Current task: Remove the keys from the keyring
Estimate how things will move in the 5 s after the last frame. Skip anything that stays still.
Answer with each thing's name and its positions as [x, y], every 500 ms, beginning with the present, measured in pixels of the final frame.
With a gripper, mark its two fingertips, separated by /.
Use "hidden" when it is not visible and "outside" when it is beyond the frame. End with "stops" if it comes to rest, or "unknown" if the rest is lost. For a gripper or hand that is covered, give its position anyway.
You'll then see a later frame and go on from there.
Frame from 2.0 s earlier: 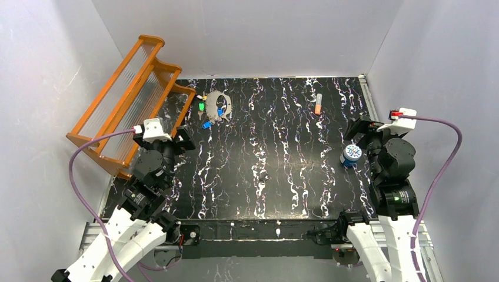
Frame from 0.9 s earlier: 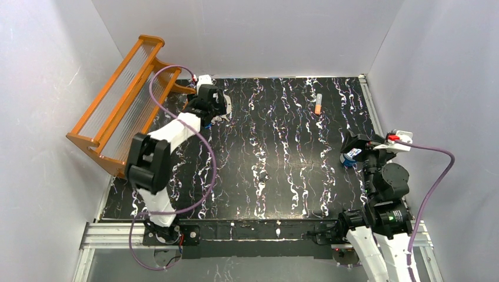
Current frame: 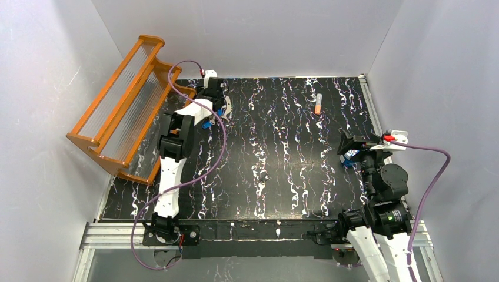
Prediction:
large perforated metal keyring: [218, 105] [219, 125] [229, 142] [232, 143] [232, 143] [234, 131] [247, 119] [246, 123] [251, 121] [250, 119] [249, 116]
key with blue tag: [207, 125] [203, 138] [217, 157] [221, 159] [222, 160] [229, 161] [250, 153] [254, 159] [252, 157] [251, 153] [250, 150]
key with green tag: hidden hidden [213, 150] [215, 152] [216, 152] hidden [232, 141] [237, 147] [239, 148] [239, 144] [238, 140]
robot's left gripper: [204, 103]/[215, 101] [206, 123]/[214, 122] [218, 141]/[226, 139] [224, 142]/[230, 140] [225, 142]/[231, 140] [214, 135]/[231, 130] [224, 126]/[237, 122] [243, 129]/[246, 127] [252, 129]/[252, 129] [252, 129]/[252, 128] [250, 122]/[251, 122]
robot's right gripper: [343, 129]/[370, 132] [326, 131]/[350, 130] [285, 144]/[298, 144] [251, 149]/[262, 152] [238, 143]/[241, 143] [241, 133]/[241, 133] [260, 120]/[260, 120] [264, 126]/[264, 126] [264, 123]/[264, 123] [265, 129]/[271, 122] [269, 145]/[279, 132]

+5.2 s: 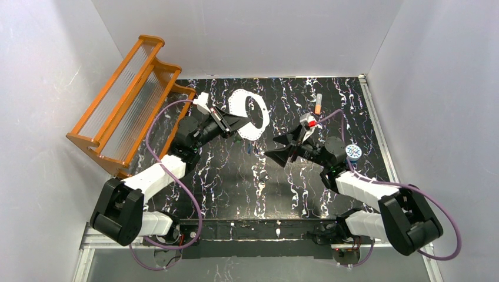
large perforated metal keyring: [249, 115] [250, 112] [253, 112] [254, 112] [253, 114] [250, 119] [247, 124] [248, 118] stops
key with blue tag: [249, 148] [255, 145] [257, 145] [257, 145] [260, 148] [264, 152] [263, 155] [260, 152] [257, 151] [254, 151] [253, 150]
key with green tag: [238, 139] [240, 138] [242, 138] [242, 139] [242, 141] [241, 144] [239, 149] [239, 144] stops
robot's left gripper: [250, 119]/[250, 118] [250, 118]/[251, 117] [254, 117]/[254, 116] [255, 117]/[255, 116] [254, 117]/[255, 116] [249, 126]/[250, 126] [247, 130]/[247, 129] [249, 123]/[250, 123] stops
robot's right gripper: [265, 150]/[273, 137] [258, 156]/[263, 141] [255, 153]/[259, 141] [256, 148]/[258, 142] [259, 146]/[259, 146] [266, 153]/[266, 153] [264, 155]/[264, 155] [260, 154]/[261, 151] [258, 151]/[260, 147] [257, 156]/[261, 144] [253, 151]/[259, 140]

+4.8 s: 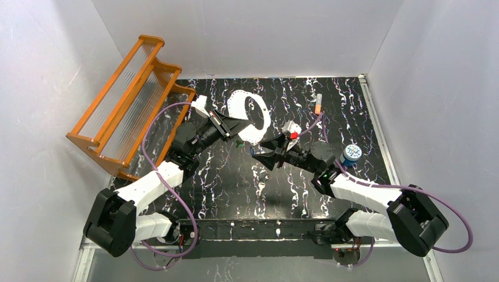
large perforated metal keyring: [249, 115] [249, 115] [249, 115] [249, 115] [245, 122] [239, 146] [244, 152] [246, 151] [246, 152] stops
key with blue tag: [253, 150] [253, 150] [253, 150] [255, 150] [255, 153] [254, 155] [255, 151] [253, 137] [254, 139] stops
key with green tag: [239, 143] [240, 143] [240, 143] [239, 143] [238, 146] [234, 155] [246, 161] [249, 161] hidden hidden hidden
robot's left gripper: [250, 121]/[250, 120] [250, 120]/[250, 119] [250, 120]/[250, 119] [250, 120]/[250, 119] [246, 125]/[247, 124] [232, 146]/[234, 143] [221, 157]/[227, 148] [229, 134]/[239, 135] [236, 138]/[247, 150] [238, 137]/[248, 154] [247, 137]/[253, 153]
robot's right gripper: [253, 154]/[259, 142] [256, 146]/[261, 140] [254, 149]/[257, 145] [255, 147]/[255, 146] [260, 152]/[260, 152] [258, 154]/[258, 154] [251, 142]/[251, 142] [253, 139]/[253, 139] [253, 140]/[253, 140] stops

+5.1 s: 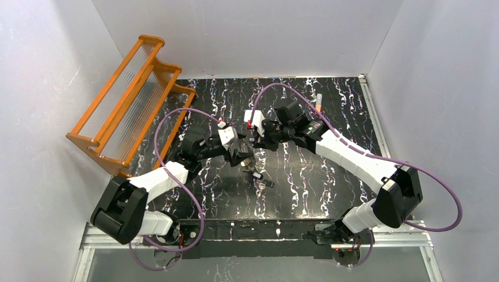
key with yellow tag: [243, 164] [243, 164] [246, 166] [247, 171] [244, 172] [244, 173] [244, 174] [243, 175] [238, 176] stops
robot's left gripper: [247, 137]/[253, 154] [250, 139]/[253, 154] [252, 147]/[253, 153] [253, 151]/[254, 154] [255, 150]/[255, 156] [255, 151]/[256, 154] [257, 153]/[257, 155] [257, 152]/[257, 153] [256, 148]/[257, 149] stops
robot's right gripper: [253, 145]/[253, 145] [252, 146]/[252, 146] [253, 146]/[253, 146] [254, 146]/[254, 146] [253, 149]/[253, 149] [255, 149]/[255, 149] [259, 150]/[259, 150] [261, 152]/[261, 152] [259, 153]/[259, 153] [255, 152]/[255, 152] [258, 148]/[258, 148]

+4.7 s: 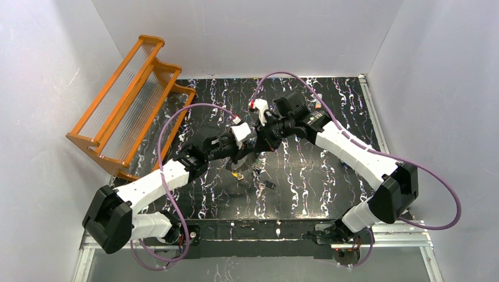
large perforated metal keyring: [243, 160] [245, 161] [248, 162] [253, 162] [256, 160] [257, 160] [257, 162] [258, 165] [258, 164] stops
key with green tag: [256, 170] [255, 171] [256, 173] [263, 176] [263, 177] [257, 178] [256, 180] [259, 180] stops
key with yellow tag: [237, 175] [237, 174] [240, 172] [252, 172] [250, 174] [250, 171] [251, 169] [250, 170] [251, 172] [252, 176] [254, 179]
robot's left gripper: [256, 148]/[256, 148] [255, 148]/[256, 148] [254, 151]/[255, 155] [252, 150]/[256, 162] [258, 147]/[260, 153] [260, 151]/[260, 152] [260, 153]/[260, 153] [258, 151]/[259, 151] [257, 149]/[257, 150] [259, 155]/[259, 155] [259, 155]/[260, 155]
robot's right gripper: [254, 150]/[254, 150] [262, 147]/[262, 147] [263, 150]/[263, 150] [262, 151]/[262, 151] [261, 152]/[261, 152] [262, 151]/[262, 151] [268, 158]/[268, 158] [267, 158]/[267, 158] [270, 161]/[272, 155] [264, 154]/[264, 145] [262, 154]/[261, 150]

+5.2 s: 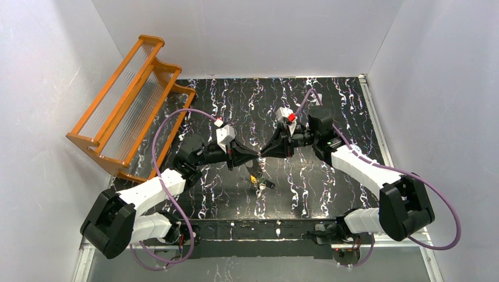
key with blue tag: hidden hidden hidden hidden hidden [257, 159] [259, 161] [267, 179] [270, 185] stops
robot's left gripper: [259, 155]/[259, 155] [259, 153]/[259, 153] [259, 153]/[259, 153] [255, 144]/[257, 152] [254, 147]/[255, 152] [256, 150]/[257, 155] stops

